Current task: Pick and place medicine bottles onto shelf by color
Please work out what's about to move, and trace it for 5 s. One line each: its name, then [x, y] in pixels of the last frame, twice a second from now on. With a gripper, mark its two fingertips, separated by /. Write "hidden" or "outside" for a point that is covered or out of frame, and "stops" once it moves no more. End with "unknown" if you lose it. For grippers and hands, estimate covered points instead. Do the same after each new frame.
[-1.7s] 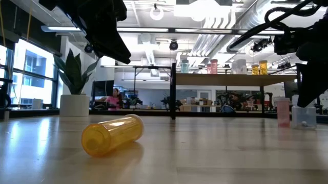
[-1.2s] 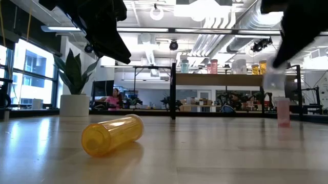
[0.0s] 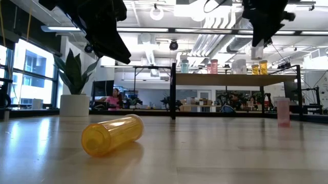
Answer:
clear medicine bottle: [257, 50] [248, 56] [247, 62] [246, 65] stops
robot's left gripper: [130, 63]/[130, 58] [129, 63]/[130, 59] [129, 63]/[130, 59] [129, 63]/[130, 59] [129, 63]/[130, 59] [129, 63]/[130, 59] [128, 63]/[130, 57] [126, 32]/[127, 16] outside outside [132, 51]/[137, 35]
robot's right gripper: [255, 46]/[260, 45] [245, 53]/[250, 53] [245, 60]/[250, 60] [243, 63]/[248, 63] [242, 63]/[248, 63] [241, 63]/[249, 63] [240, 53]/[247, 54] [242, 36]/[248, 41] stops

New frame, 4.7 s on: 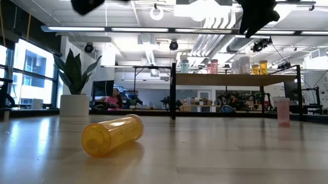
orange medicine bottle: [112, 135] [112, 135] [112, 135] [112, 135] [112, 135] [112, 135] [107, 132] [107, 131] [168, 91] [254, 19] [251, 38]
robot's left gripper: outside [149, 54]/[152, 28] [194, 17]/outside [166, 1]/outside [140, 66]/[151, 53] [131, 106]/[143, 103] [103, 145]/[110, 154] [105, 146]/[105, 153] [160, 107]/[162, 108] [246, 41]/[251, 36] [250, 49]/[254, 45]
robot's right gripper: [241, 34]/[247, 38] [241, 35]/[247, 38] [241, 35]/[247, 38] [242, 35]/[248, 39] [243, 35]/[249, 39] [243, 35]/[249, 39] [243, 36]/[249, 39] [244, 33]/[249, 37] [243, 16]/[244, 22] [249, 16]/[247, 21] outside/[251, 5]

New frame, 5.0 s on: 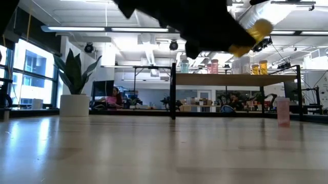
orange medicine bottle: [251, 38] [227, 51] [207, 38] [197, 24] [198, 13] [199, 8] [199, 9] [201, 10] [204, 7] [221, 5] [243, 20]
robot's left gripper: [250, 49]/[254, 45] [228, 63]/[230, 58] [197, 43]/[198, 39] [201, 30]/[200, 26] [203, 19]/[203, 15] [204, 18]/[204, 14] [204, 19]/[204, 15] [204, 20]/[204, 14] [195, 21]/[196, 12] [179, 12]/[177, 1] [179, 14]/[177, 4]
robot's right gripper: outside/[251, 5] [247, 12]/[247, 14] [240, 28]/[239, 26] outside outside outside outside outside outside outside [239, 14]/[241, 15]

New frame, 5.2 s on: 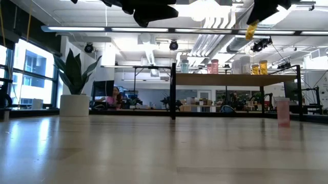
orange medicine bottle: [252, 28] [268, 43] [271, 57] [272, 65] stops
robot's right gripper: [247, 24]/[250, 25] [263, 40]/[267, 40] [269, 53]/[273, 53] [268, 63]/[273, 63] [265, 63]/[270, 63] [265, 63]/[271, 62] [265, 62]/[272, 61] [266, 57]/[272, 57] [265, 49]/[271, 52] [276, 46]/[280, 52] [275, 51]/[276, 58]

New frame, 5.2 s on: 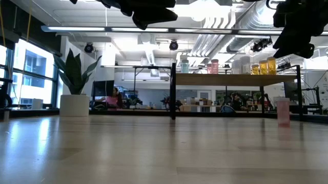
robot's left gripper: [177, 18]/[176, 7] [177, 20]/[175, 9] [176, 21]/[174, 10] [176, 21]/[175, 10] [176, 20]/[175, 10] [176, 21]/[175, 9] [176, 21]/[175, 9] [176, 22]/[174, 10] [176, 22]/[174, 10] [176, 22]/[174, 10] [175, 24]/[176, 14]
robot's right gripper: [274, 51]/[275, 58] [277, 8]/[271, 23] outside/[311, 7] outside outside outside outside outside outside outside outside

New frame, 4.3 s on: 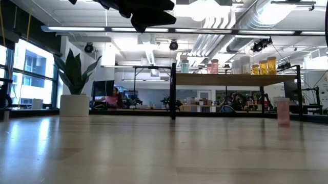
teal medicine bottle: hidden hidden hidden [202, 25] [196, 40] [190, 55] [189, 60] [188, 63] stops
robot's left gripper: [176, 22]/[174, 10] [176, 22]/[175, 10] [168, 37]/[170, 32] [166, 40]/[168, 36] stops
robot's right gripper: outside outside [276, 19]/[264, 21] [195, 8]/[195, 8] [189, 26]/[191, 27] [188, 48]/[191, 50] [189, 60]/[192, 61] [187, 60]/[190, 62] [187, 60]/[191, 62] [186, 59]/[190, 61] [188, 57]/[192, 59]

